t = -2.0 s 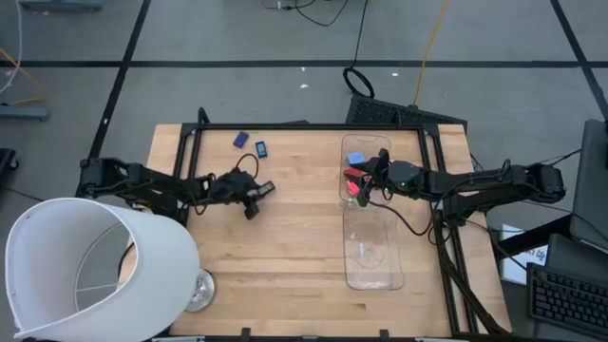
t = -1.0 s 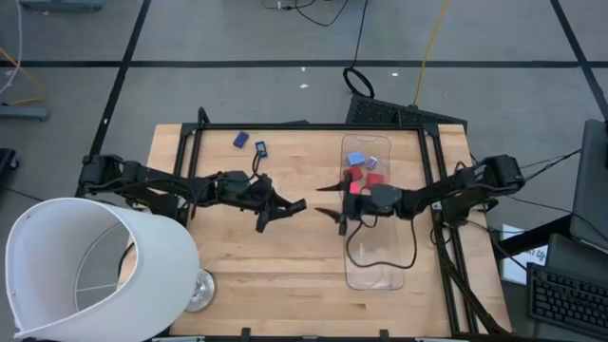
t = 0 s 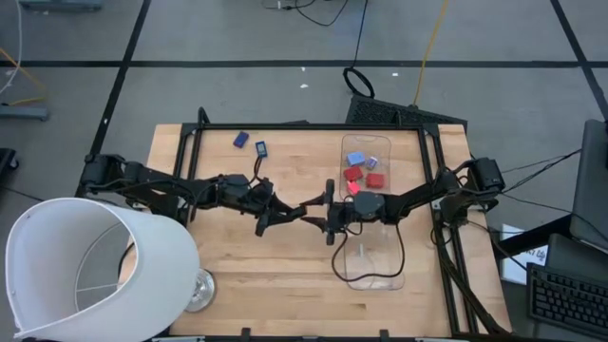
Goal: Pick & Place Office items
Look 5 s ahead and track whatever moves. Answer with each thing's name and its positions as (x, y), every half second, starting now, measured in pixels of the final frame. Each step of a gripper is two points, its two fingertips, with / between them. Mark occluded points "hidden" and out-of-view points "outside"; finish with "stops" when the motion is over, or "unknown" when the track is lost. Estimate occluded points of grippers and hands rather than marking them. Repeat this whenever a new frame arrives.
black rectangular eraser: (298, 212) (298, 212) (296, 212) (299, 211) (313, 213) (336, 218) (353, 224) (355, 231) (358, 239) (360, 244) (360, 244)
robot's left gripper: (294, 212)/(293, 219) (294, 211)/(293, 219) (296, 205)/(295, 216) (290, 195)/(289, 206) (270, 184)/(272, 192) (261, 175)/(265, 183) (258, 164)/(264, 173) (261, 155)/(266, 163) (262, 154)/(267, 160) (261, 151)/(267, 159) (244, 149)/(252, 154)
robot's right gripper: (300, 218)/(300, 205) (300, 216)/(300, 210) (300, 216)/(300, 212) (303, 214)/(303, 210) (316, 212)/(316, 208) (346, 222)/(345, 218) (361, 226)/(361, 223) (364, 228)/(365, 225) (359, 231)/(360, 224) (349, 231)/(349, 221) (346, 229)/(345, 219)

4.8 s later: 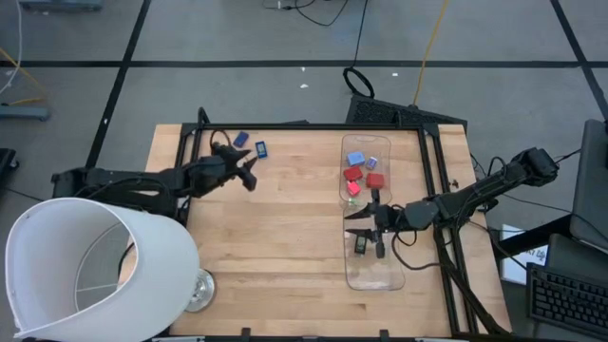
dark purple rectangular eraser: (240, 140) (240, 140) (240, 140) hidden hidden hidden hidden (281, 170) (298, 218) (303, 226) (306, 226)
robot's left gripper: (253, 151)/(260, 157) (238, 143)/(252, 149) (237, 140)/(251, 145) (233, 136)/(246, 140) (237, 138)/(250, 142) (244, 144)/(253, 148) (250, 147)/(258, 152) (277, 165)/(282, 172) (301, 219)/(299, 227) (304, 224)/(302, 233) (305, 224)/(304, 233)
robot's right gripper: (346, 229)/(345, 219) (345, 228)/(345, 218) (345, 228)/(345, 218) (345, 228)/(345, 218) (345, 228)/(345, 218) (345, 228)/(345, 218) (345, 228)/(345, 218) (345, 228)/(345, 219) (336, 233)/(335, 223) (317, 226)/(320, 208) (306, 234)/(306, 218)

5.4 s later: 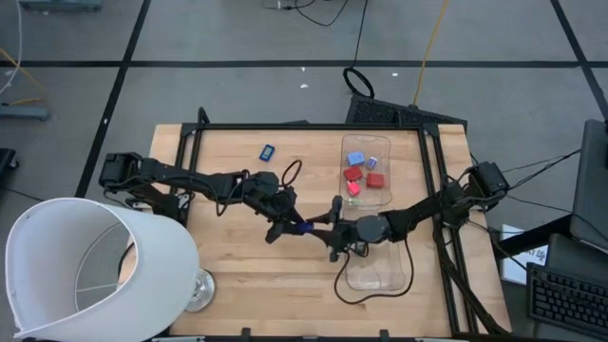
dark purple rectangular eraser: (305, 226) (305, 227) (303, 229) (305, 234) (327, 235) (352, 232) (363, 224) (359, 225) (354, 229) stops
robot's left gripper: (305, 225)/(303, 233) (305, 223)/(304, 230) (306, 215)/(303, 226) (305, 209)/(302, 220) (294, 192)/(291, 203) (289, 179)/(287, 192) (289, 178)/(288, 190) (289, 181)/(288, 192) (289, 181)/(288, 192) (288, 184)/(287, 195) (287, 181)/(287, 190)
robot's right gripper: (306, 230)/(306, 221) (306, 228)/(306, 224) (306, 228)/(306, 224) (307, 234)/(307, 230) (336, 237)/(336, 233) (360, 232)/(361, 228) (369, 225)/(370, 221) (364, 227)/(365, 223) (357, 228)/(359, 221) (351, 226)/(352, 218) (347, 227)/(348, 222)

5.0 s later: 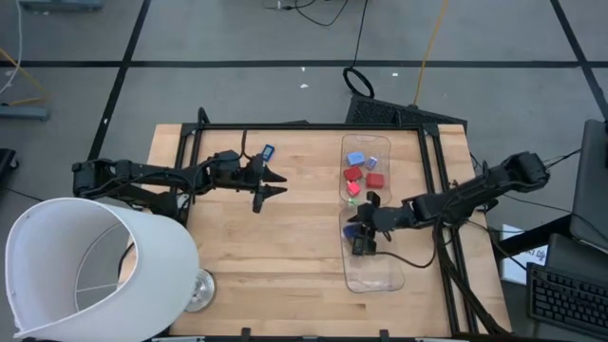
blue rectangular eraser: (267, 152) (267, 152) (267, 152) (267, 152) (267, 152) hidden hidden hidden (303, 197) (304, 206) (306, 224)
robot's left gripper: (287, 181)/(287, 190) (287, 180)/(287, 190) (284, 177)/(286, 185) (259, 158)/(271, 168) (256, 154)/(269, 161) (261, 153)/(275, 160) (262, 158)/(272, 163) (267, 160)/(273, 165) (290, 179)/(294, 185) (304, 211)/(302, 218) (304, 214)/(302, 221)
robot's right gripper: (347, 227)/(348, 222) (345, 212)/(345, 211) (344, 215)/(344, 214) (335, 224)/(335, 215) (335, 224)/(335, 214) (336, 225)/(335, 215) (336, 227)/(335, 217) (336, 227)/(335, 217) (336, 227)/(336, 218) (330, 218)/(331, 208) (314, 224)/(317, 205)

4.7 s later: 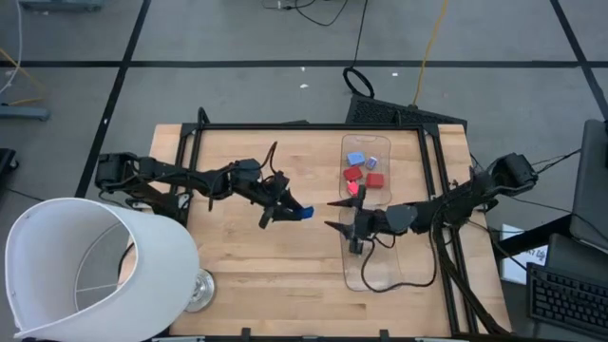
blue rectangular eraser: (305, 213) (306, 231) (308, 250) (308, 254) (309, 254) (311, 254) (311, 246) (303, 228) (297, 217) (295, 214) (301, 217)
robot's left gripper: (304, 212)/(301, 220) (304, 217)/(301, 226) (301, 221)/(301, 223) (295, 231)/(295, 239) (307, 243)/(306, 260) (307, 243)/(307, 260) (307, 240)/(307, 251) (296, 219)/(297, 229) (286, 208)/(287, 218) (293, 210)/(294, 220) (300, 212)/(300, 222)
robot's right gripper: (325, 221)/(328, 205) (311, 222)/(313, 204) (309, 225)/(310, 213) (313, 211)/(316, 199) (318, 206)/(321, 194) (318, 207)/(321, 195) (318, 207)/(321, 195) (318, 207)/(321, 195) (319, 209)/(322, 198) (308, 219)/(310, 202) (306, 222)/(307, 200)

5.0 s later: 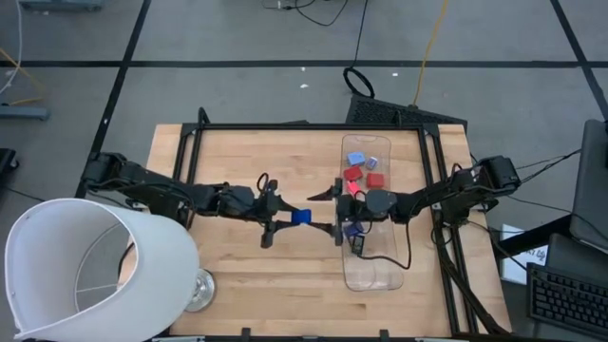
blue rectangular eraser: (301, 217) (302, 212) (301, 213) (301, 215) (315, 222) (336, 231) (358, 240) (366, 244) (371, 247) (376, 250) (376, 250)
robot's left gripper: (300, 212)/(300, 222) (301, 209)/(301, 219) (301, 209)/(300, 220) (300, 211)/(300, 221) (299, 205)/(299, 225) (287, 202)/(286, 224) (285, 203)/(284, 225) (285, 200)/(285, 222) (287, 199)/(287, 221) (265, 187)/(264, 211) (244, 182)/(243, 204)
robot's right gripper: (306, 222)/(307, 200) (306, 224)/(306, 202) (298, 225)/(298, 207) (298, 222)/(298, 211) (299, 221)/(298, 211) (320, 223)/(320, 212) (357, 246)/(356, 237) (362, 248)/(363, 238) (363, 255)/(361, 245) (394, 251)/(384, 238) (391, 241)/(384, 227)

